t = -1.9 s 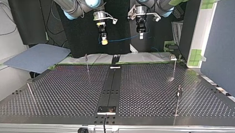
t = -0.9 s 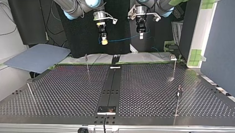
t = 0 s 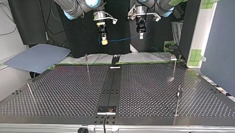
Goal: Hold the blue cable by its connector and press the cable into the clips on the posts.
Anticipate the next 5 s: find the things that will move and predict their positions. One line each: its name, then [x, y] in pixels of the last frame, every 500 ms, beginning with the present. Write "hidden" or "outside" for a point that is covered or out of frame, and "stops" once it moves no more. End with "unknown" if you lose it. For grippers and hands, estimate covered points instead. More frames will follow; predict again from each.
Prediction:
blue cable: [134, 36] [134, 36] [134, 35] [134, 34] [135, 33] [135, 31] [137, 39] [139, 47] [142, 54] [147, 62] [156, 68]
robot's left gripper: [141, 38] [141, 38] [142, 36] [142, 33] [142, 33] [142, 33] [140, 40] [147, 47] [155, 58] [165, 69] [180, 73]
robot's right gripper: [105, 42] [105, 42] [106, 42] [108, 37] [108, 37] [108, 37] [109, 44] [112, 55] [111, 62] [115, 64] [122, 70]

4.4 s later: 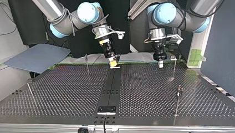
blue cable: [145, 61] [154, 68] [162, 72] [165, 79] [166, 81] [166, 84] [166, 85] [166, 90] [165, 93] stops
robot's left gripper: [162, 67] [177, 73] [190, 78] [195, 88] [196, 91] [194, 94] [197, 98] [194, 103] [197, 106] [194, 107] [193, 106]
robot's right gripper: [114, 63] [120, 69] [128, 74] [129, 78] [129, 80] [127, 81] [126, 82] [125, 85] [123, 94] [119, 97] [120, 96]

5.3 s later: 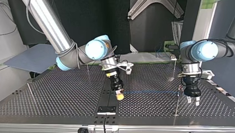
robot's left gripper: [194, 103] [192, 99] [185, 87] [184, 79] [188, 79] [183, 80] [184, 81] [182, 81] [174, 83] [167, 90] [150, 88]
robot's right gripper: [121, 95] [120, 95] [120, 95] [120, 95] [120, 95] [119, 95] [119, 95] [118, 94] [117, 94] stops

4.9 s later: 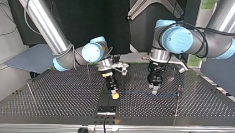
robot's left gripper: [153, 90] [157, 88] [166, 93] [166, 99] [165, 100] [167, 99] [166, 100] [163, 100] stops

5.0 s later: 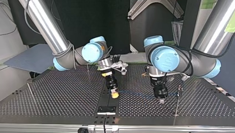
blue cable: [163, 97] [163, 97] [163, 97] [162, 94] [160, 87] [160, 82] [159, 79] [158, 77] [156, 75] [154, 73] [152, 72]
robot's left gripper: [162, 102] [164, 102] [163, 102] [161, 100] [155, 90] [147, 80] [144, 73] [136, 65] [129, 59] [123, 53] [114, 49]
robot's right gripper: [116, 93] [115, 91] [115, 91] [115, 90] [111, 81] [109, 73] [106, 67] [102, 59] [96, 54] [88, 50] [84, 40]

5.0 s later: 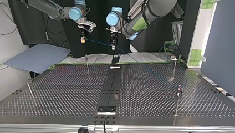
blue cable: [152, 72] [150, 71] [145, 69] [144, 69] [141, 72] [140, 74] [140, 73] [138, 73] [138, 75] stops
robot's left gripper: [114, 49] [109, 47] [106, 48] [101, 46] [98, 49] [96, 53] [96, 53] [94, 53] [96, 55] [97, 59] [97, 63]
robot's right gripper: [84, 40] [79, 40] [71, 44] [69, 47] [68, 49] [66, 51] [66, 51] [63, 53] [64, 53] [64, 55] [66, 56]

